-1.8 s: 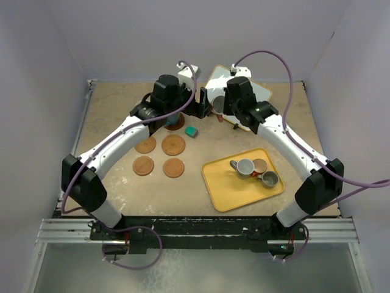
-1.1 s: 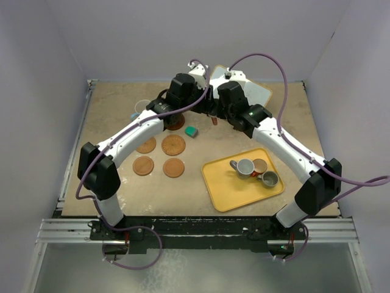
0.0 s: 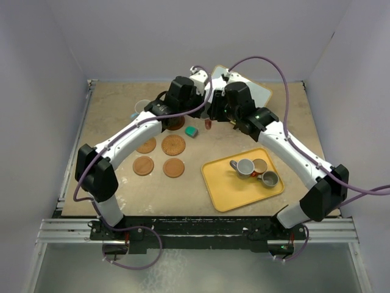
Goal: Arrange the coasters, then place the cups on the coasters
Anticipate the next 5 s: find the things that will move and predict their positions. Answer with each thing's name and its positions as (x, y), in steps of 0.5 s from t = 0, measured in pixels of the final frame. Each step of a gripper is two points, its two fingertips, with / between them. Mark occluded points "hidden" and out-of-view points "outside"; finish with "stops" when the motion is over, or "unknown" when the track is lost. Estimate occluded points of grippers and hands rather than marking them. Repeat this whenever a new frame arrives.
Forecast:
pink mug: (207, 114) (198, 114) (174, 116) (146, 124) (141, 131) (141, 134) stops
robot's left gripper: (203, 107)/(205, 108) (198, 108)/(200, 109) (169, 106)/(171, 107) (140, 115)/(141, 117) (139, 126)/(141, 128) (141, 130)/(142, 132) (142, 131)/(143, 132) (141, 130)/(143, 132) (140, 128)/(143, 132) (135, 118)/(140, 126) (129, 118)/(140, 129)
robot's right gripper: (207, 111)/(215, 111) (199, 114)/(212, 113) (202, 117)/(214, 111) (217, 136)/(226, 127) (220, 148)/(227, 136) (222, 148)/(229, 135) (223, 149)/(230, 136) (223, 150)/(230, 137) (223, 150)/(230, 137) (232, 150)/(241, 135) (247, 162)/(257, 150)

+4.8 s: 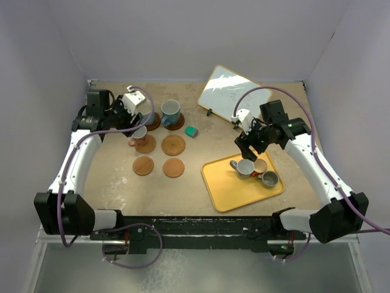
blue-grey mug with pale interior: (243, 168) (243, 168) (242, 167) (240, 166) (238, 164) (211, 154) (204, 153) (205, 152) (194, 144) (182, 135) (174, 131)
robot's left gripper: (130, 117)/(140, 127) (129, 119)/(141, 129) (130, 120)/(142, 130) (133, 121)/(145, 131) (145, 126)/(154, 138) (178, 138)/(179, 152) (194, 143)/(193, 155) (197, 152)/(197, 154) (195, 149)/(195, 152) (174, 138)/(175, 140) (166, 134)/(167, 136)
robot's right gripper: (243, 156)/(252, 142) (251, 169)/(260, 160) (249, 167)/(255, 162) (249, 165)/(252, 162) (246, 160)/(246, 159) (216, 146)/(216, 146) (208, 144)/(208, 144) (209, 144)/(209, 144) (210, 149)/(213, 142) (225, 147)/(230, 139) (234, 146)/(240, 138)

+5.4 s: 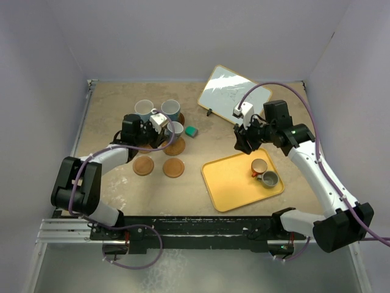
blue-grey mug with pale interior: (174, 132) (175, 134) (174, 136) (173, 137) (171, 138) stops
small orange cup: (259, 167) (259, 167) (259, 167) (259, 167) (259, 167) (259, 167) (259, 167) (259, 167) (259, 166) (258, 163) (248, 146)
robot's left gripper: (167, 135)/(169, 137) (169, 138)/(170, 139) (168, 139)/(170, 140) (166, 139)/(169, 143) (165, 141)/(168, 145) (165, 142)/(168, 146) (162, 142)/(166, 148) (149, 134)/(159, 146) (144, 135)/(155, 148) (144, 136)/(156, 149) (154, 123)/(165, 138)
robot's right gripper: (235, 147)/(241, 139) (235, 147)/(241, 139) (235, 147)/(241, 139) (235, 147)/(241, 139) (235, 147)/(241, 139) (235, 147)/(241, 139) (239, 150)/(246, 142) (255, 161)/(262, 154) (263, 163)/(268, 160) (264, 162)/(264, 162) (255, 140)/(255, 140)

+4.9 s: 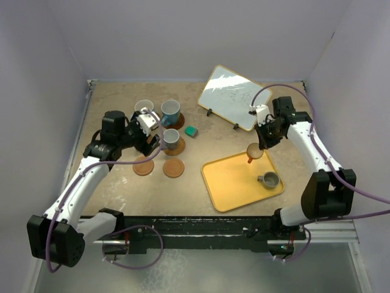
small orange cup: (254, 152) (234, 131) (222, 117) (219, 117) (210, 122) (189, 139) (155, 152) (139, 158) (141, 161) stops
robot's left gripper: (149, 129)/(160, 144) (176, 111)/(186, 126) (203, 108)/(214, 118) (213, 112)/(219, 116) (212, 116)/(214, 117) (191, 131)/(192, 132) (152, 146)/(154, 147) (136, 154)/(137, 155) (139, 159)/(140, 160) stops
robot's right gripper: (260, 148)/(260, 147) (238, 124)/(238, 124) (230, 113)/(231, 113) (228, 114)/(228, 114) (219, 118)/(219, 118) (225, 132)/(231, 127) (237, 148)/(243, 141) (241, 151)/(253, 138) (243, 149)/(257, 136) stops

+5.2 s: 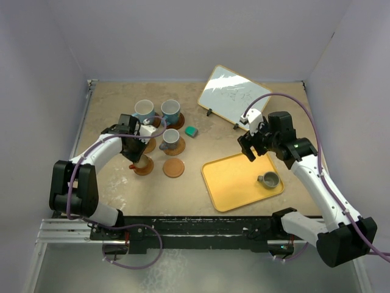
small dark grey cup: (269, 179) (269, 179) (269, 179) (270, 179) (269, 178) (254, 162) (221, 153) (193, 159) (178, 162) (174, 163) (173, 165)
robot's left gripper: (137, 160)/(139, 161) (134, 161)/(139, 164) (125, 141)/(138, 149) (127, 139)/(141, 148) (128, 139)/(142, 148) (131, 134)/(144, 144) (121, 123)/(139, 134) (93, 123)/(117, 126) (86, 127)/(111, 126) stops
robot's right gripper: (243, 151)/(256, 137) (244, 153)/(258, 140) (271, 164)/(286, 155) (276, 176)/(285, 171) (276, 176)/(277, 175) (260, 160)/(261, 160) (224, 145)/(225, 144) (192, 152)/(192, 152) (181, 155)/(181, 154) (177, 156)/(177, 156) (176, 158)/(176, 157)

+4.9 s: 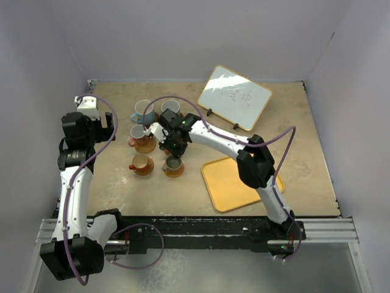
robot's left gripper: (86, 127)/(111, 127) (86, 127)/(111, 127) (87, 127)/(112, 127) (90, 126)/(114, 127) (96, 126)/(120, 129) (93, 121)/(118, 124) (94, 116)/(120, 120) (92, 119)/(118, 123) (91, 120)/(117, 125) (87, 122)/(113, 125) (85, 124)/(112, 127)
robot's right gripper: (176, 157)/(176, 156) (176, 159)/(177, 159) (176, 161)/(178, 156) (188, 147)/(193, 135) (247, 141)/(266, 127) (265, 145)/(288, 137) (278, 138)/(305, 135) stops

